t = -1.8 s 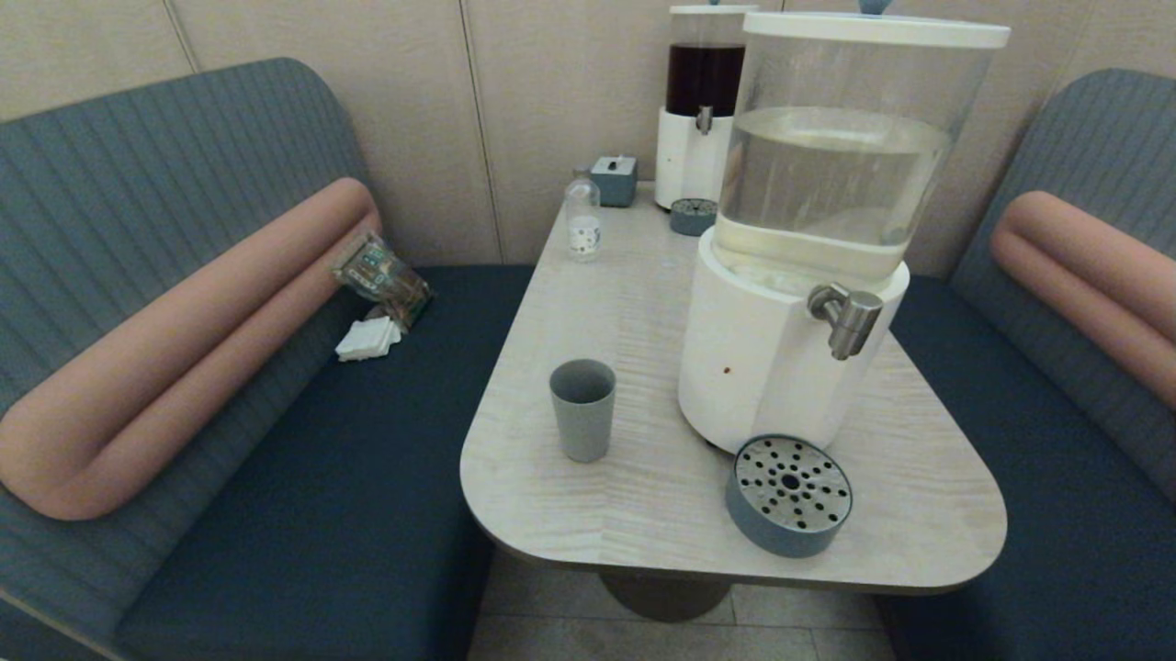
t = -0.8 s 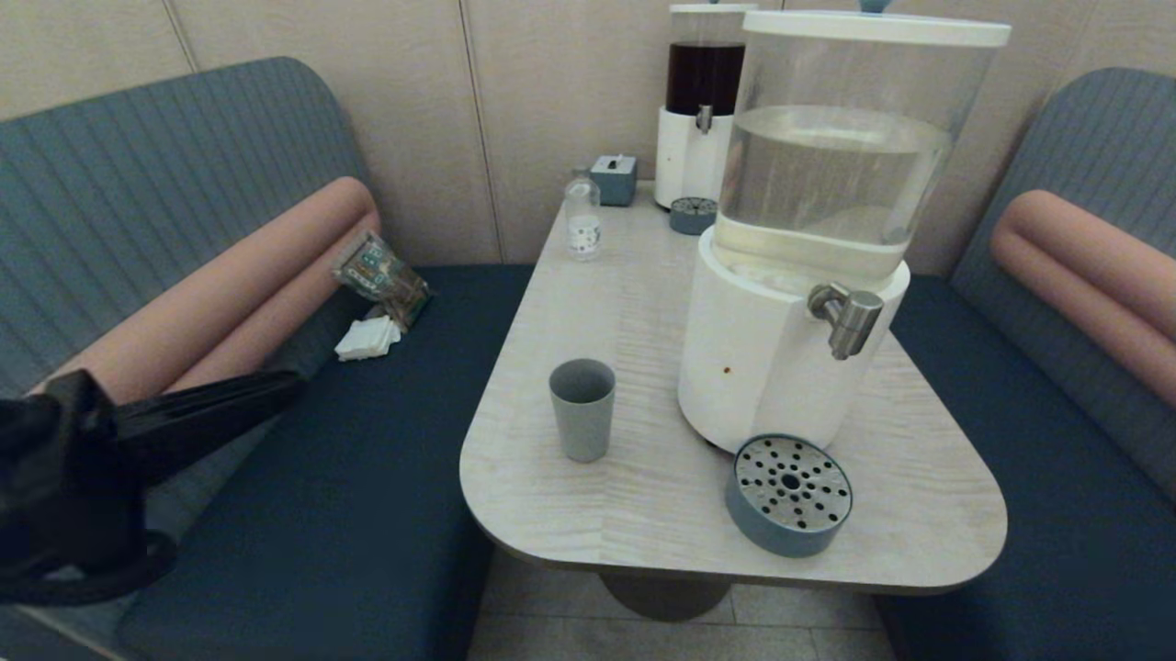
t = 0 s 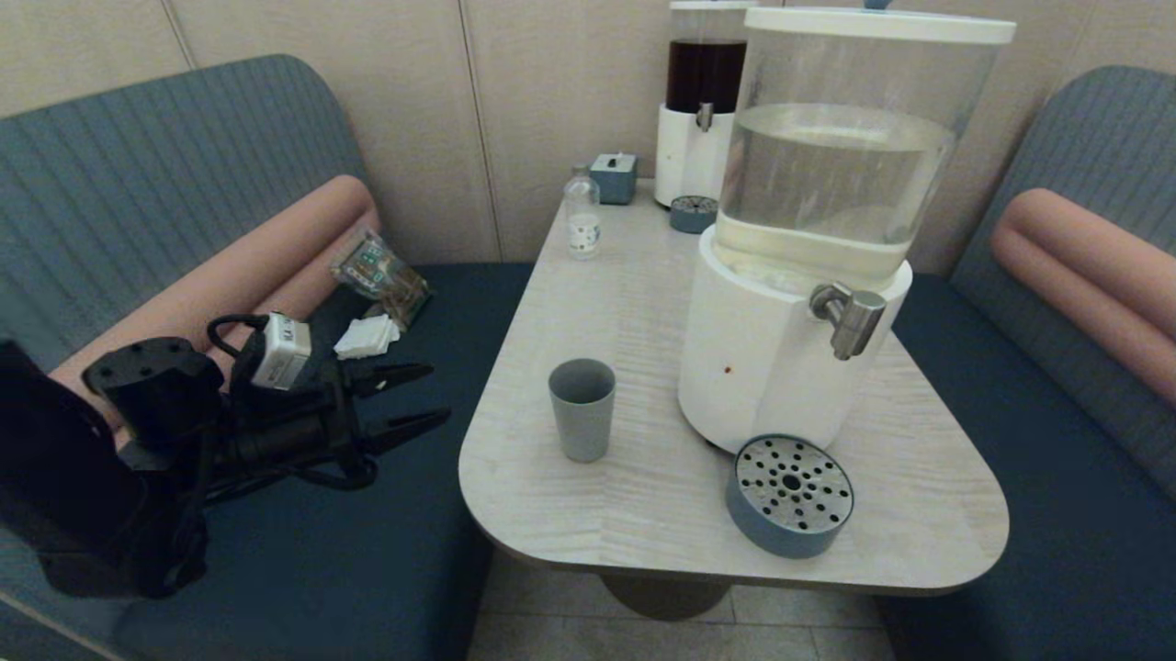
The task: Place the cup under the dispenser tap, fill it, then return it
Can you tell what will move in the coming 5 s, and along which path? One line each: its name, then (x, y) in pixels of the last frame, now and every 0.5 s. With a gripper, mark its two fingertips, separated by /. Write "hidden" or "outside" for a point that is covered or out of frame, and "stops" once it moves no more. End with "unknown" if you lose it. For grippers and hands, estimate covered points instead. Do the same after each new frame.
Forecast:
gray cup: (582, 409) (582, 409) (582, 409) (582, 409) (582, 409) (582, 406) (584, 406) (579, 399) (630, 403) (689, 409) (752, 416)
robot's left gripper: (430, 366)/(445, 406) (496, 410)/(507, 468) (519, 410)/(531, 472) (546, 401)/(564, 460) (556, 392)/(579, 449) (564, 381)/(590, 436) (575, 377)/(602, 432) (580, 388)/(597, 421) (595, 388)/(612, 425) (691, 399)/(715, 449) (743, 404)/(771, 454)

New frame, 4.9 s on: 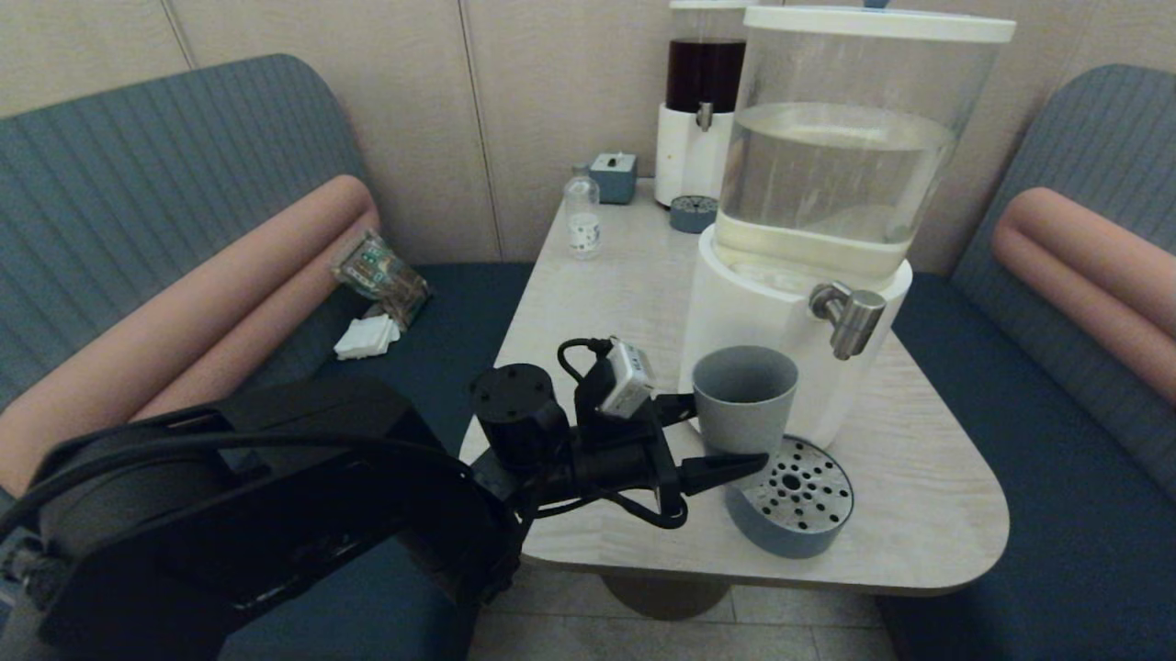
gray cup: (742, 413) (779, 423) (792, 429) (804, 435) (812, 439) stops
robot's left gripper: (735, 400)/(763, 450) (767, 409)/(796, 457) (787, 427)/(816, 474) (789, 419)/(824, 475) (784, 408)/(830, 478) (773, 420)/(823, 497) (749, 431)/(801, 513) (681, 396)/(719, 448) (471, 224)/(473, 225) outside outside

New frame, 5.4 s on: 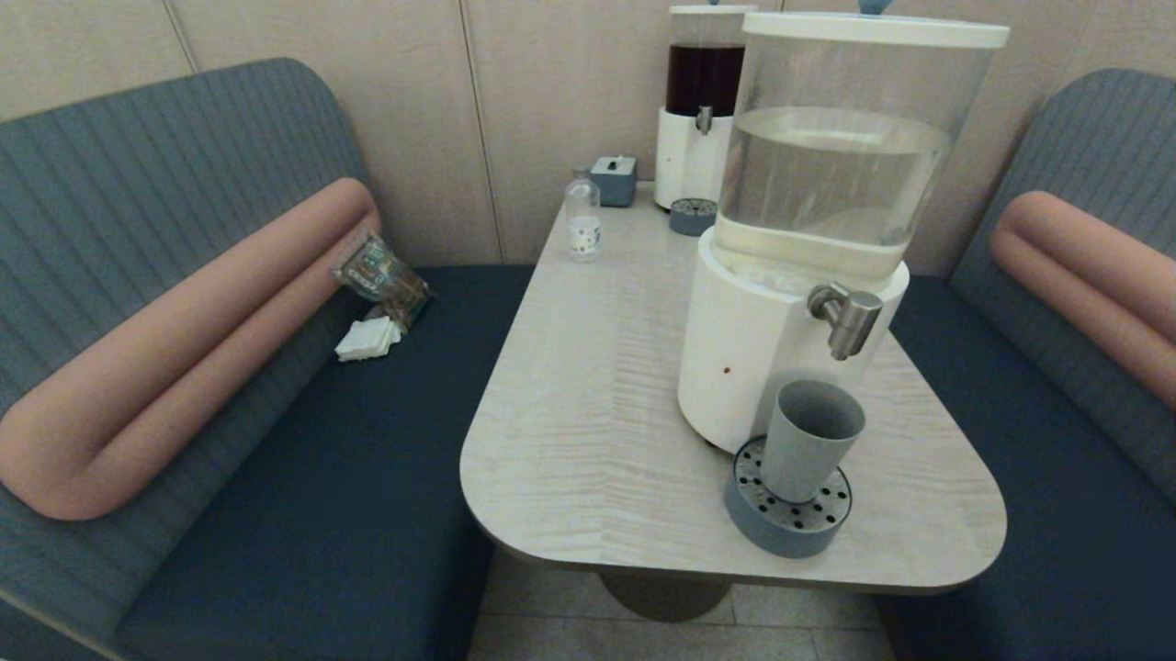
robot's right gripper: outside outside outside outside (1086, 229)/(1089, 229) (962, 244)/(964, 244) (896, 266)/(898, 266) (877, 269)/(879, 269) (851, 277)/(853, 277) (835, 282)/(837, 282) (825, 284)/(827, 284)

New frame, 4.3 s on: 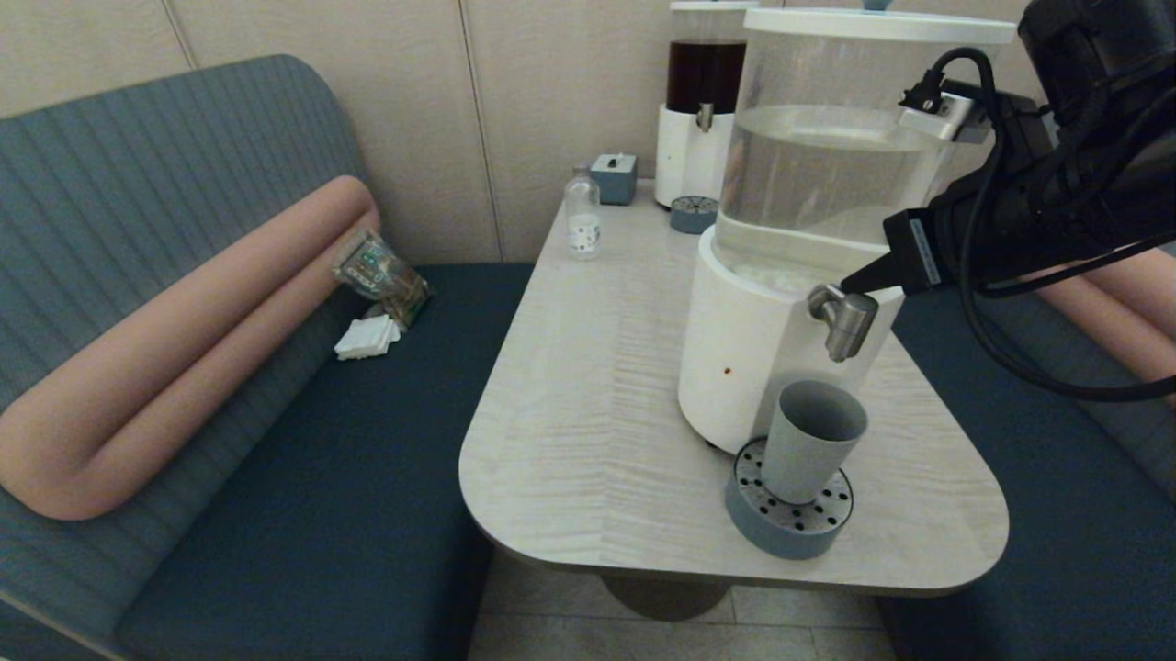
robot's right gripper: (839, 281)/(841, 281) (828, 283)/(830, 283) (822, 282)/(824, 282) (820, 283)/(822, 283) (817, 286)/(819, 286) (819, 286)/(821, 286) (852, 285)/(854, 284) (916, 271)/(918, 271) (1103, 261)/(1105, 260) outside outside

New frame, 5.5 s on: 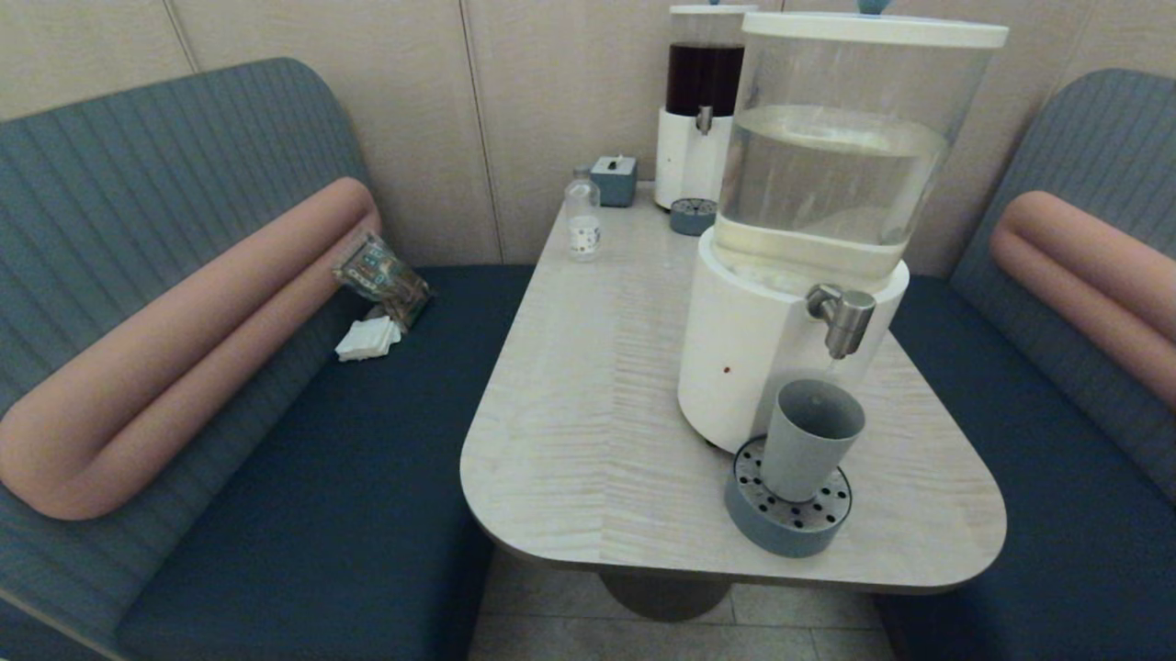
robot's left gripper: outside outside outside outside (23, 239)/(23, 238) (532, 176)/(533, 174) (688, 264)/(690, 264) (732, 319)/(734, 320) (763, 296)/(765, 298) (796, 296)/(798, 297) (834, 292)/(836, 293)

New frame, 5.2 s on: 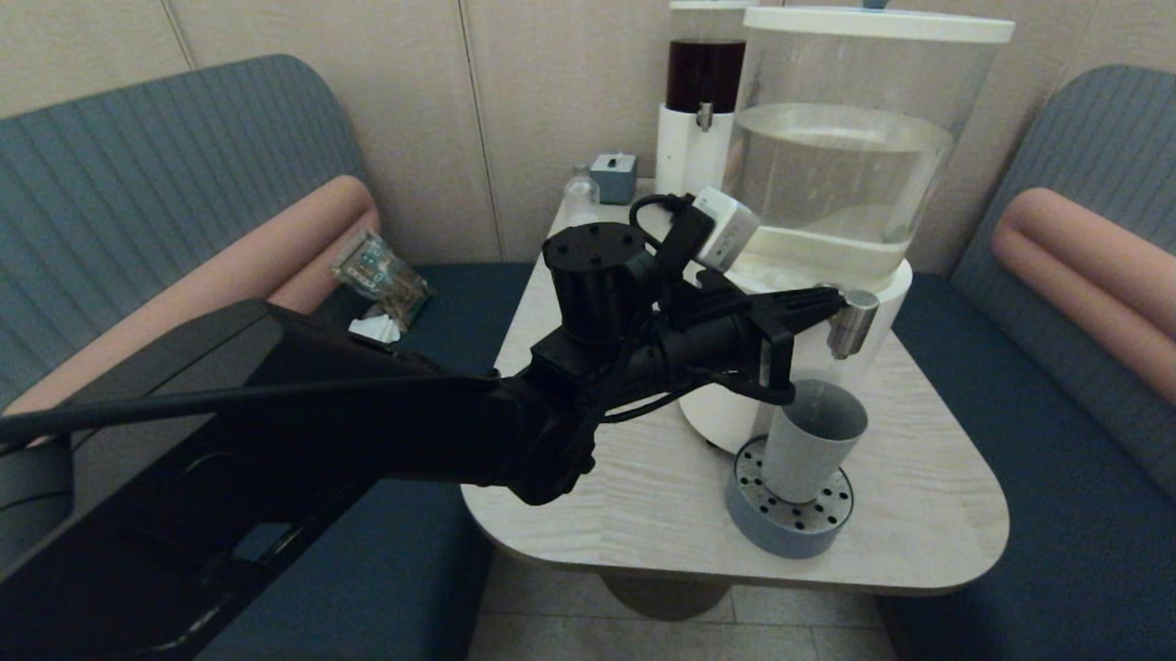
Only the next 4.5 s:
robot's left gripper: (836, 293)/(837, 295) (841, 289)/(843, 290) (848, 284)/(850, 285) (859, 284)/(861, 285) (893, 270)/(894, 271) (882, 229)/(884, 230) (775, 328)/(777, 329) (551, 619)/(552, 622) (609, 530)/(610, 532) (653, 497)/(662, 511)

